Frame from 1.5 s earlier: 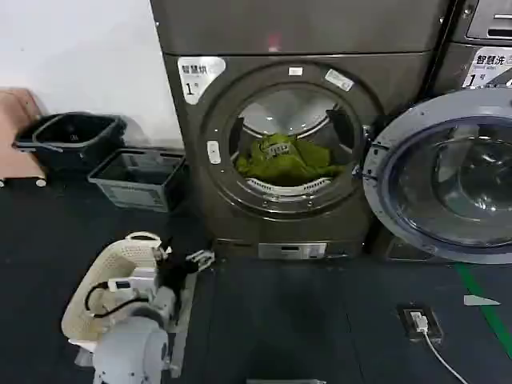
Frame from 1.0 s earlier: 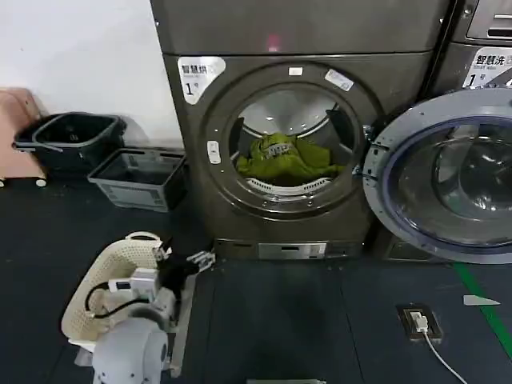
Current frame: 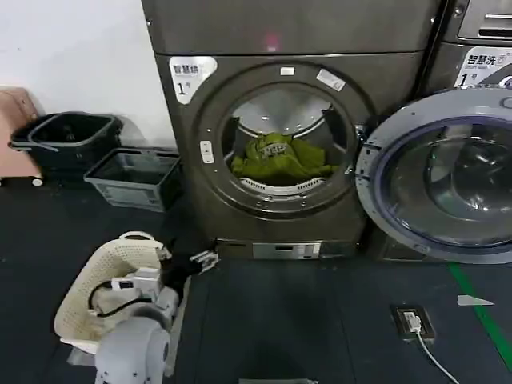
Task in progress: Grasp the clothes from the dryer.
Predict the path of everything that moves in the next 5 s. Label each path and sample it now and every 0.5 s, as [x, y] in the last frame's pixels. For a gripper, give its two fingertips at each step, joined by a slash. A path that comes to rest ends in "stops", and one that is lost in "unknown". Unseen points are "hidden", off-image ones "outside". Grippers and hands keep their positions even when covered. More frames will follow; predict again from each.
green garment: [282, 160] [274, 160] [267, 161] [259, 161] [252, 161] [245, 162] [236, 162] [228, 162] [226, 162] [226, 165] [225, 171]

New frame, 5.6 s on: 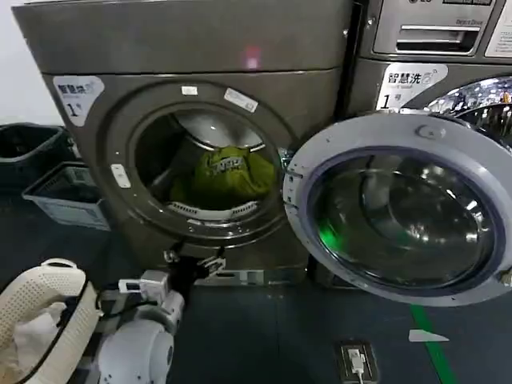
green garment: [224, 178] [222, 188] [219, 199] [217, 211] [213, 223] [208, 237] [206, 242] stops
robot's left gripper: [191, 242]/[221, 245] [192, 242]/[222, 246] [193, 243]/[223, 246] [193, 243]/[223, 247] [193, 243]/[223, 247] [193, 241]/[223, 245] [201, 218]/[229, 223] [206, 199]/[231, 205] [220, 177]/[234, 197] [225, 190]/[227, 213] [225, 210]/[224, 232]

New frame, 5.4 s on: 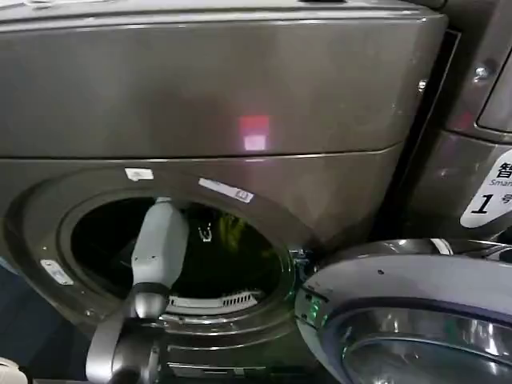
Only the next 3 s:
green garment: [210, 242] [210, 242] [211, 243] [215, 243] [216, 241] [219, 236] [222, 233]
robot's left gripper: [226, 225]/[226, 247] [230, 237]/[230, 258] [232, 253]/[232, 253] [235, 259]/[235, 259] [235, 260]/[235, 260] [247, 223]/[247, 223] [238, 166]/[238, 166]

